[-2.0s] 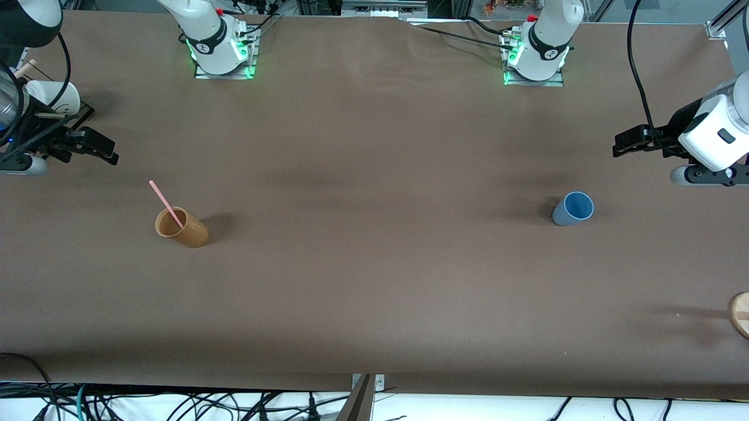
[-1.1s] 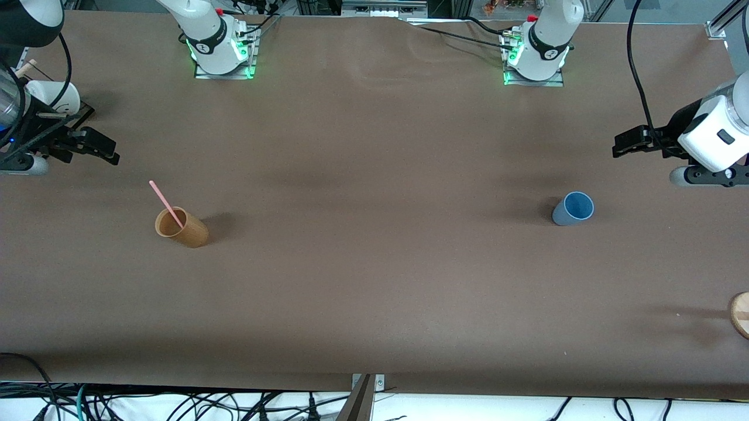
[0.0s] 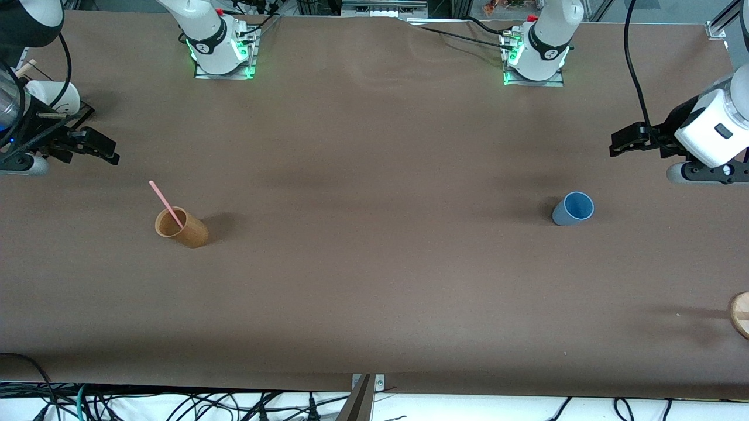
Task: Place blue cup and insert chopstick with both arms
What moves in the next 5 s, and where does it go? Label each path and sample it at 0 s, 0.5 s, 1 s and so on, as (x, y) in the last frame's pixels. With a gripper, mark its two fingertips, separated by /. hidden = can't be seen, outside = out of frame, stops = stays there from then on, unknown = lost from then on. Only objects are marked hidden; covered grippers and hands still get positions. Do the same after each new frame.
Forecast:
robot's left gripper: (613, 151)/(659, 153) (614, 152)/(661, 153) (611, 158)/(656, 159) (614, 161)/(658, 161) (637, 176)/(679, 181) (611, 196)/(648, 200) (598, 198)/(632, 202) (587, 200)/(619, 203) (579, 204)/(612, 208) (574, 208)/(606, 211) (576, 210)/(599, 212)

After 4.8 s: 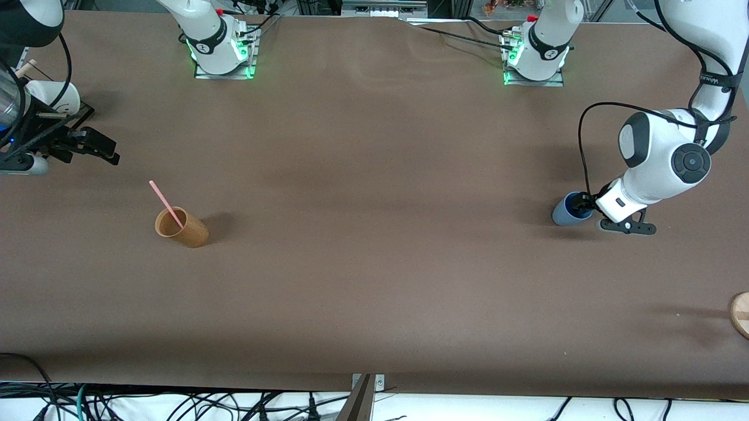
blue cup: (573, 208) (573, 210) (574, 212) (571, 213) (517, 205) (439, 195) hidden hidden hidden hidden (358, 203)
robot's left gripper: (574, 209)/(602, 212) (584, 211)/(590, 212) (587, 212)/(589, 212) (586, 215)/(588, 215) (533, 206)/(535, 207) (455, 195)/(457, 196) (390, 190)/(392, 190) (369, 195)/(371, 195) (366, 198)/(368, 198) (357, 201)/(371, 200) (359, 205)/(394, 199)
robot's right gripper: (71, 158)/(115, 160) (71, 158)/(115, 160) (71, 158)/(115, 160) (71, 158)/(115, 160) (71, 158)/(115, 160) (71, 158)/(115, 160) (71, 158)/(115, 160) (73, 159)/(117, 161) (84, 166)/(126, 168) (116, 184)/(156, 184) (129, 202)/(168, 199)

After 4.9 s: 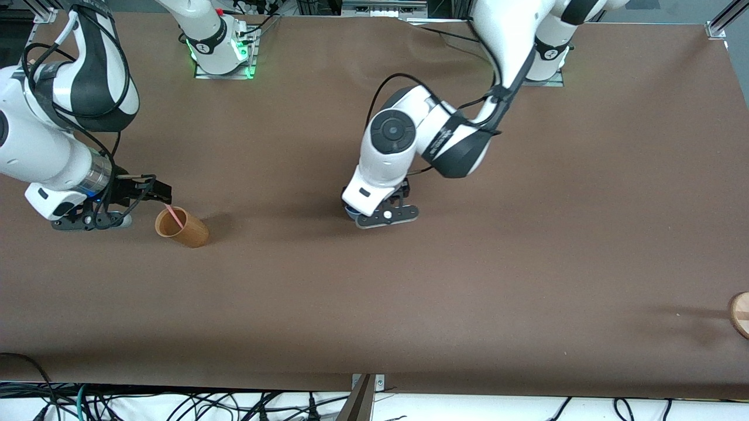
pink chopstick: (172, 212) (172, 212) (172, 212) (172, 212) (172, 212) (172, 212) (171, 213) (168, 213) (160, 213) (156, 203) (162, 188)
robot's left gripper: (354, 204)/(388, 199) (406, 202)/(447, 196) (523, 183)/(569, 184) (603, 155)/(652, 158) (619, 131)/(666, 135) (615, 118)/(662, 122) (615, 121)/(661, 125) stops
robot's right gripper: (128, 202)/(167, 199) (130, 193)/(167, 187) (131, 187)/(163, 181) (142, 187)/(161, 183) (148, 187)/(160, 184) (150, 186)/(158, 185) (152, 186)/(156, 185) (150, 187)/(154, 186) (140, 185)/(144, 185) (132, 173)/(136, 172) (126, 153)/(130, 152)

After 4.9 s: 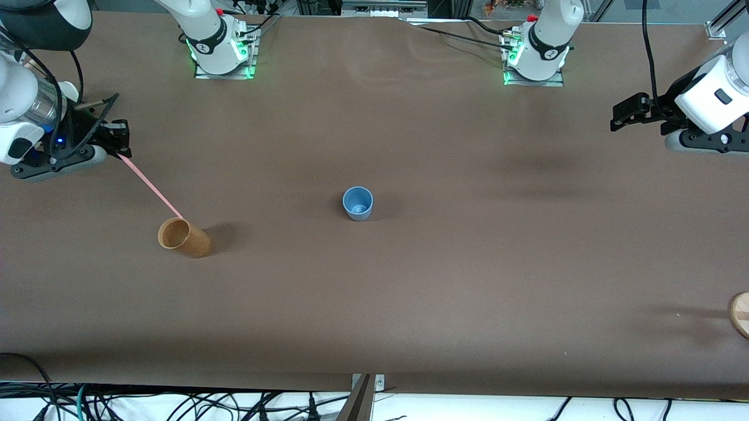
pink chopstick: (152, 188) (217, 188) (280, 186) (332, 184) (353, 182) (353, 182) (355, 184) stops
robot's right gripper: (123, 154)/(127, 153) (191, 149)/(195, 148) (266, 150)/(270, 150) (326, 145)/(330, 144) (348, 143)/(352, 143) (347, 149)/(351, 149) (347, 152)/(351, 152) (340, 158)/(358, 158) (308, 175)/(348, 172) (246, 203)/(287, 201) (194, 211)/(234, 214)

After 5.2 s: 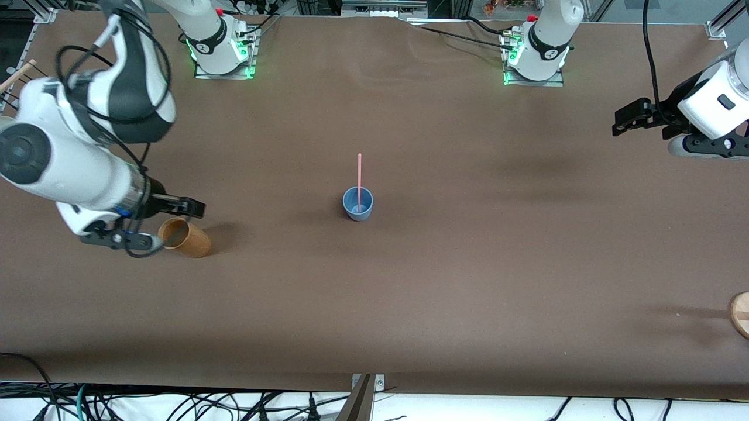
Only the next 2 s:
robot's right gripper: (159, 207)/(199, 212) (118, 171)/(158, 174) (73, 141)/(117, 146) (69, 137)/(112, 141) (66, 145)/(110, 150)

